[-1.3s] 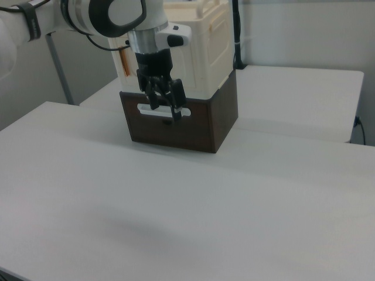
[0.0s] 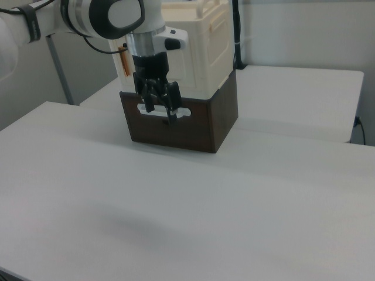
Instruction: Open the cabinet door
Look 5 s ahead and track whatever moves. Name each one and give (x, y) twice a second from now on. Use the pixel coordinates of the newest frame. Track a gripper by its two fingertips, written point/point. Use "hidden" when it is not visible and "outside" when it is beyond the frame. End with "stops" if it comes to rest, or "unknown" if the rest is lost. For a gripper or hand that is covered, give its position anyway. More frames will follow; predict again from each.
cream cabinet door with orange handle: (156, 62) (156, 62) (156, 62) (156, 62) (156, 62) (156, 62) (156, 63) (154, 64) (157, 69) (161, 76) (166, 81)
gripper: (173, 122)/(153, 112) (166, 105)/(143, 98) (137, 77)/(113, 75) (139, 67)/(116, 67) (133, 62)/(112, 61) (133, 62)/(119, 62) (130, 63)/(123, 63) (128, 64)/(122, 64) (122, 87)/(112, 87) (143, 99)/(117, 97) (150, 104)/(125, 99)

